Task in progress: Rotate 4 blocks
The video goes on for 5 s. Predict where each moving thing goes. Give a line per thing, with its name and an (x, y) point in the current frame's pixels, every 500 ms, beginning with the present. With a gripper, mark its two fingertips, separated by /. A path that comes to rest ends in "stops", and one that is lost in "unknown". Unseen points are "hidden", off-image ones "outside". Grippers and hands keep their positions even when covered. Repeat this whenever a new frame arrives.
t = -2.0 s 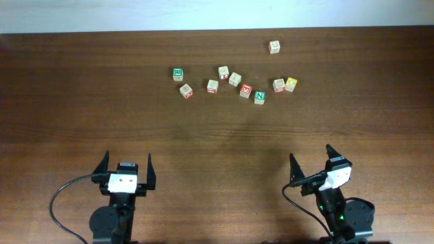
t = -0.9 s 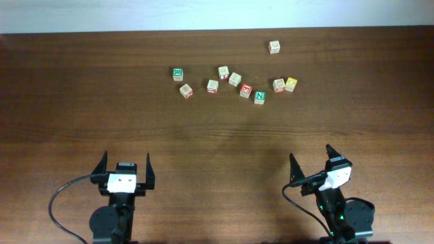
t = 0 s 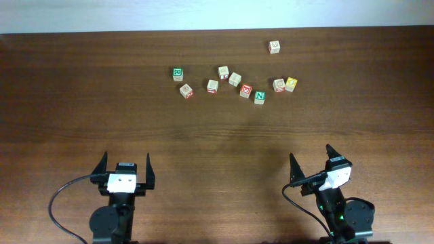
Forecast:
green N block: (260, 98) (260, 98) (260, 98) (260, 98) (260, 98) (260, 98) (259, 100) (258, 105) (256, 114) (256, 124) (255, 134)
robot's left gripper: (108, 153)/(146, 155) (104, 148)/(144, 149) (103, 127)/(145, 133) (115, 89)/(153, 99) (128, 80)/(162, 89) stops
robot's right gripper: (292, 154)/(326, 145) (293, 154)/(326, 145) (303, 144)/(341, 134) (299, 110)/(336, 101) (283, 77)/(315, 75) (257, 88)/(280, 91) (252, 90)/(268, 91) (256, 93)/(266, 94) (253, 119)/(259, 119) (248, 131)/(263, 133) (239, 76)/(256, 79)

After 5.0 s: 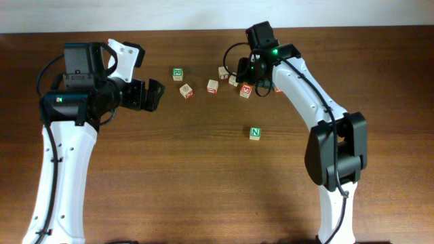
green N block: (255, 134) (255, 134) (255, 134) (259, 134) (264, 135) (267, 135) (267, 135) hidden hidden hidden (267, 135)
red-topped letter block: (245, 91) (246, 91) (238, 110) (241, 118) (244, 127) (245, 132) stops
plain cream block: (235, 79) (235, 79) (235, 79) (235, 79) (235, 79) (235, 79) (233, 84) (226, 110) (218, 135) (226, 134) (233, 132)
robot's right gripper: (239, 76)/(256, 79) (243, 87)/(252, 89) (234, 108)/(242, 109) (239, 130)/(248, 130) (234, 121)/(253, 122) (225, 67)/(243, 70) (230, 75)/(242, 76) (231, 90)/(238, 91) (213, 137)/(224, 136) (229, 137)/(241, 136) (193, 93)/(213, 93)

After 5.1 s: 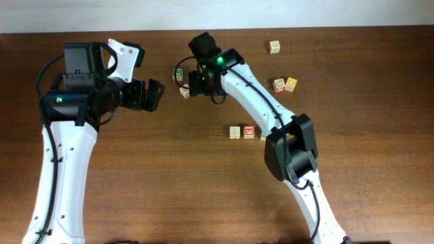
cream block with red side: hidden (212, 86) hidden (214, 118) (215, 124) (215, 130) stops
robot's left gripper: (129, 80)/(163, 89) (129, 80)/(163, 89) (129, 80)/(163, 89) (129, 80)/(163, 89) (129, 80)/(163, 89) (129, 80)/(162, 89) (137, 85)/(168, 94) (141, 110)/(163, 107) (169, 126)/(178, 125) (195, 133)/(200, 132) (203, 136)/(207, 136)
robot's right gripper: (193, 88)/(213, 88) (202, 78)/(217, 78) (208, 88)/(217, 88) (210, 128)/(219, 128) (209, 133)/(222, 132) (212, 79)/(230, 78) (315, 108)/(343, 104) (293, 122)/(312, 127) (278, 138)/(291, 142) (275, 136)/(288, 141) (275, 134)/(287, 139)

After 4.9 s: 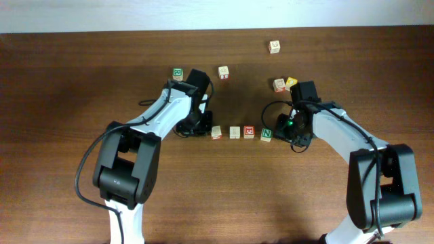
green N block: (267, 135) (259, 135) (257, 134) (257, 133) (256, 132) stops
cream block with red side: (216, 132) (216, 132) (227, 134) (227, 134) (224, 135) stops
robot's left gripper: (201, 135)/(205, 135) (206, 134)/(209, 134) (219, 139)/(223, 139) (199, 137)/(219, 139) (192, 115)/(212, 117) (192, 114)/(210, 117) (192, 115)/(210, 117) (192, 115)/(210, 117) (192, 115)/(210, 117) (191, 115)/(210, 117) (164, 112)/(188, 113)
robot's right gripper: (275, 134)/(287, 139) (265, 132)/(278, 136) (263, 129)/(276, 133) (261, 128)/(276, 132) (250, 108)/(261, 110) (246, 122)/(255, 123) (244, 123)/(252, 123) (272, 115)/(286, 119) (262, 135)/(274, 138) (262, 137)/(275, 139) (248, 148)/(261, 149)

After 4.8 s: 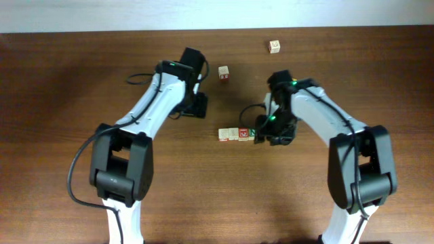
robot's left gripper: (177, 112)/(200, 115) (163, 112)/(187, 113) (163, 113)/(186, 114) (163, 114)/(186, 115) (163, 114)/(186, 115) (163, 114)/(187, 115) (163, 114)/(187, 115) (163, 114)/(187, 115) (163, 114)/(187, 115) (163, 107)/(185, 108) (173, 91)/(198, 92)
robot's right gripper: (254, 143)/(268, 144) (246, 144)/(259, 145) (247, 146)/(260, 147) (254, 146)/(268, 147) (253, 143)/(266, 144) (250, 127)/(263, 127) (248, 117)/(261, 117) (250, 122)/(263, 122) (250, 123)/(264, 123) (272, 79)/(287, 80) (296, 109)/(314, 108)

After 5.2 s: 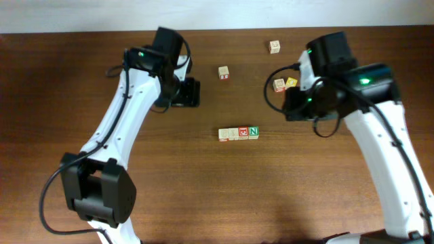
robot's left gripper: (176, 101)/(199, 101) (190, 125)/(209, 125) (193, 124)/(206, 124) (192, 122)/(206, 122) (194, 125)/(203, 125) (211, 131)/(211, 131) (215, 132)/(215, 132) (218, 133)/(218, 133) (215, 133)/(215, 133) (220, 134)/(220, 134) (220, 134)/(220, 134)
robot's right gripper: (283, 110)/(299, 109) (276, 130)/(289, 132) (269, 128)/(275, 129) (259, 130)/(264, 131) (258, 130)/(264, 131) (261, 130)/(261, 130) stops

